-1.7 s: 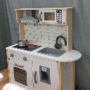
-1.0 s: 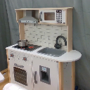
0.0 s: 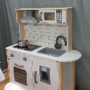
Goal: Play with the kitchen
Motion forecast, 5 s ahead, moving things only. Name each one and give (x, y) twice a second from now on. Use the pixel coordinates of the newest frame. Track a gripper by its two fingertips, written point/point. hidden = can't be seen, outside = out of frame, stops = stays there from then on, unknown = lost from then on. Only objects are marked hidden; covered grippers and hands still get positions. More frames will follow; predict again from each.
white oven door with window: (21, 77) (21, 77) (21, 77) (21, 77) (21, 77) (21, 77) (21, 77) (21, 77) (21, 77) (20, 77) (18, 78)
white robot gripper: (1, 63)/(6, 73) (2, 63)/(6, 72) (4, 62)/(7, 72) (6, 62)/(8, 72) (10, 63)/(11, 72) (14, 63)/(15, 72) (18, 63)/(18, 73) (21, 64)/(20, 73) (22, 63)/(22, 71) (22, 67)/(21, 68) (19, 68)/(19, 69)

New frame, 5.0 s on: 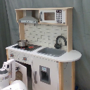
white oven door with window: (18, 78) (16, 79) (14, 79) (12, 79) (11, 79) stops
white robot gripper: (19, 68)/(19, 69) (16, 69)/(16, 70) (13, 69)/(13, 70) (10, 70)/(10, 71) (9, 68)/(9, 72) (8, 66)/(9, 72) (7, 64)/(8, 73) (7, 64)/(8, 73) (7, 64)/(8, 73) outside outside

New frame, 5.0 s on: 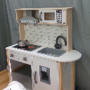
white robot gripper: outside outside outside outside (0, 46)/(1, 54) (0, 43)/(4, 52) (1, 41)/(6, 49) (1, 40)/(7, 49) (3, 44)/(8, 52) (5, 46)/(9, 55) (6, 49)/(9, 58)

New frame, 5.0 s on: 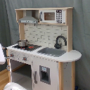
white robot gripper: (6, 49)/(9, 58) (8, 51)/(10, 60) (10, 54)/(11, 62) (13, 56)/(13, 64) (16, 57)/(16, 65) (17, 60)/(17, 67) (17, 61)/(18, 69) (18, 63)/(19, 71) (18, 64)/(19, 72) (18, 65)/(19, 72) (17, 65)/(18, 72)

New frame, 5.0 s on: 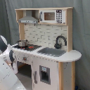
white oven door with window: (10, 79) hidden hidden hidden hidden (4, 79) stops
white robot gripper: (17, 65)/(18, 72) (14, 65)/(15, 73) (11, 65)/(12, 73) (9, 65)/(10, 73) (9, 66)/(9, 74) (11, 66)/(11, 73) (14, 64)/(13, 72) (13, 62)/(13, 70) (12, 60)/(13, 68) (12, 57)/(13, 65) (11, 54)/(12, 61)

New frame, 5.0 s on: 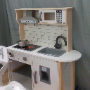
white robot gripper: (11, 54)/(12, 61) (8, 51)/(10, 58) (5, 51)/(9, 56) (3, 50)/(7, 55) (0, 50)/(6, 53) (2, 50)/(8, 54) (5, 52)/(11, 55) (7, 54)/(14, 57) (9, 55)/(16, 60) (12, 58)/(20, 62) (15, 58)/(23, 64)

